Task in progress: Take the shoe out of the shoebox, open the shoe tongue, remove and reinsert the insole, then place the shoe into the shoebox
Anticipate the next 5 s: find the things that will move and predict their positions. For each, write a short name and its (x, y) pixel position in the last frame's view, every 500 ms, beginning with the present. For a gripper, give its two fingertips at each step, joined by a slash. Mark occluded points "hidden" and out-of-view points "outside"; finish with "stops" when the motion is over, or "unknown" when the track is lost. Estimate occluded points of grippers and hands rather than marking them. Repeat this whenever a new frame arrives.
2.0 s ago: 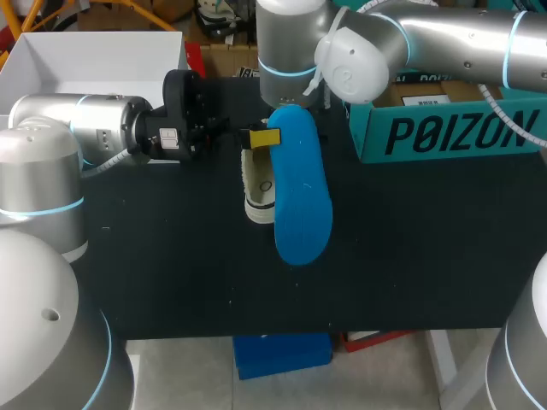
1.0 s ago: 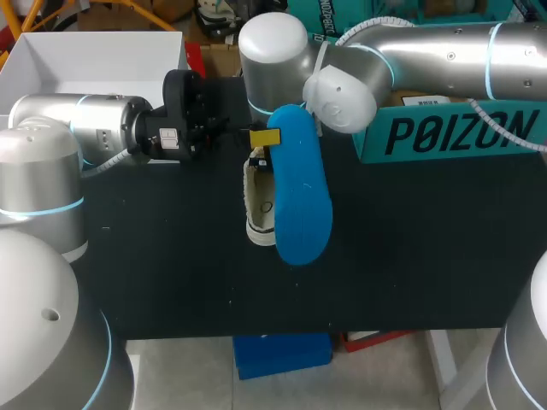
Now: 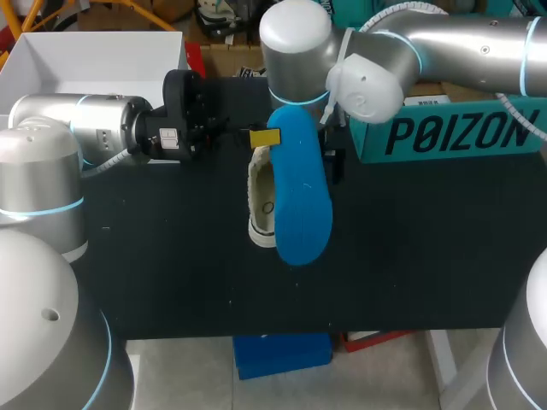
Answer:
white insole with blue underside: (300, 187) (300, 187) (300, 187) (300, 187) (300, 187) (300, 187) (300, 187) (300, 187) (289, 163) (288, 156) (289, 145)
robot's left gripper: (283, 129)/(282, 130) (283, 129)/(282, 130) (283, 129)/(282, 130) (283, 129)/(282, 130) (283, 129)/(282, 130) (283, 129)/(282, 130) (283, 129)/(282, 130) (283, 129)/(282, 130) (276, 125)/(275, 127) (280, 143)/(279, 147) (282, 140)/(280, 143)
robot's right gripper: (291, 181)/(330, 183) (312, 163)/(355, 167) (325, 151)/(367, 161) (325, 139)/(362, 155) (327, 141)/(361, 161) (336, 136)/(357, 165) (343, 148)/(355, 178) (347, 158)/(350, 190) stops

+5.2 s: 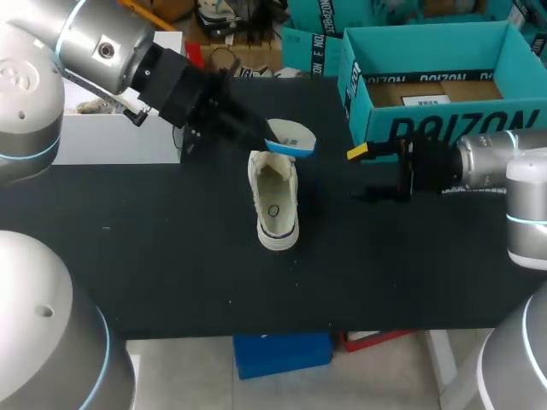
white insole with blue underside: (291, 138) (296, 162) (275, 186) (254, 202) (242, 207) (239, 208) (254, 214) (260, 219) (262, 200) (271, 185) (276, 177)
robot's left gripper: (282, 139)/(280, 142) (288, 170)/(286, 172) (270, 217)/(267, 218) (244, 249)/(243, 251) (242, 248)/(242, 249) (245, 248)/(245, 250) (257, 256)/(256, 257) (266, 263)/(265, 264) (264, 245)/(264, 246) (273, 221)/(272, 222) (276, 218)/(276, 219)

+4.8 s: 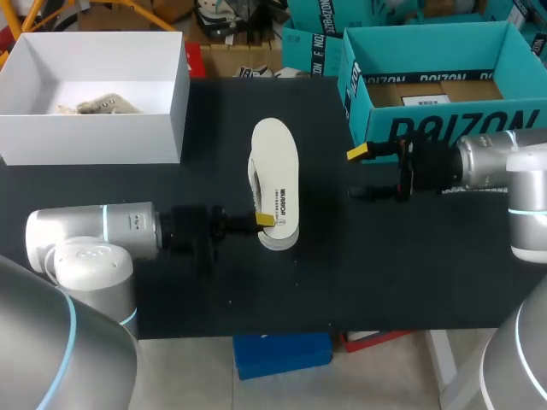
robot's left gripper: (276, 218)/(276, 219) (276, 218)/(276, 219) (276, 218)/(276, 219) (276, 218)/(276, 219) (276, 218)/(276, 219) (276, 218)/(276, 219) (276, 218)/(275, 219) (266, 198)/(251, 210) (252, 168)/(224, 182) (268, 143)/(233, 152) (271, 148)/(231, 158)
robot's right gripper: (347, 157)/(349, 189) (332, 144)/(337, 172) (306, 147)/(314, 172) (291, 143)/(300, 166) (282, 142)/(291, 165) (281, 157)/(284, 163) (280, 160)/(280, 161) stops

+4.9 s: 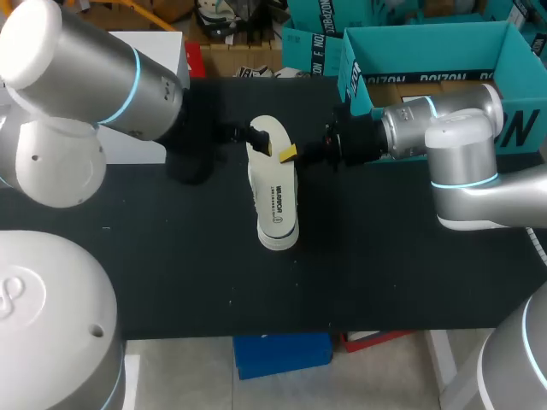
robot's left gripper: (272, 146)/(232, 153) (278, 135)/(234, 148) (293, 133)/(245, 143) (310, 142)/(262, 151) (314, 156)/(266, 163) (302, 141)/(255, 148) (293, 120)/(248, 128) (287, 103)/(243, 110) (282, 94)/(239, 101) (295, 111)/(251, 120) (296, 136)/(252, 149)

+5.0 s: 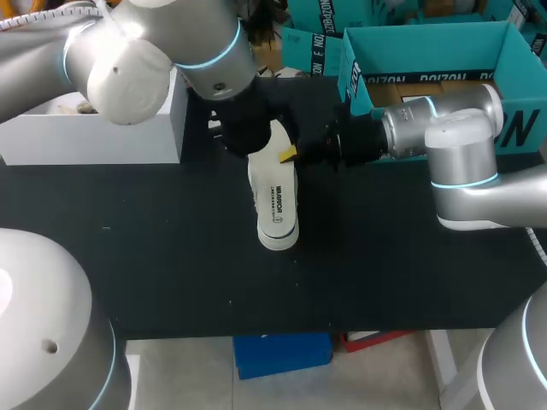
robot's left gripper: (296, 136)/(252, 149) (299, 144)/(256, 161) (272, 139)/(238, 166) (255, 136)/(233, 166) (238, 142)/(231, 175) (233, 144)/(237, 175) (238, 150)/(241, 181) (240, 153)/(246, 182) (252, 137)/(257, 165) (263, 137)/(267, 159) (270, 148)/(270, 150)

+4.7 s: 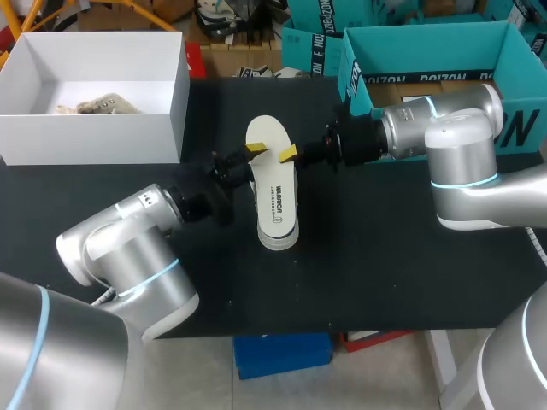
white insole with blue underside: (272, 175) (264, 185) (256, 195) (248, 205) (231, 219) (235, 210) (237, 212) (240, 213) (246, 211) (253, 209) (261, 206)
robot's left gripper: (267, 142)/(270, 156) (269, 149)/(270, 151) (268, 158)/(269, 160) (255, 177)/(255, 179) (241, 194)/(240, 196) (246, 187)/(246, 189) (251, 190)/(250, 192) (254, 190)/(252, 192) (257, 198)/(255, 200) (268, 198)/(265, 200) (271, 189)/(269, 190)
robot's right gripper: (279, 160)/(279, 161) (279, 160)/(279, 161) (286, 155)/(292, 170) (313, 150)/(327, 175) (328, 150)/(347, 176) (345, 159)/(368, 186) (354, 161)/(380, 190) (359, 167)/(388, 197) stops

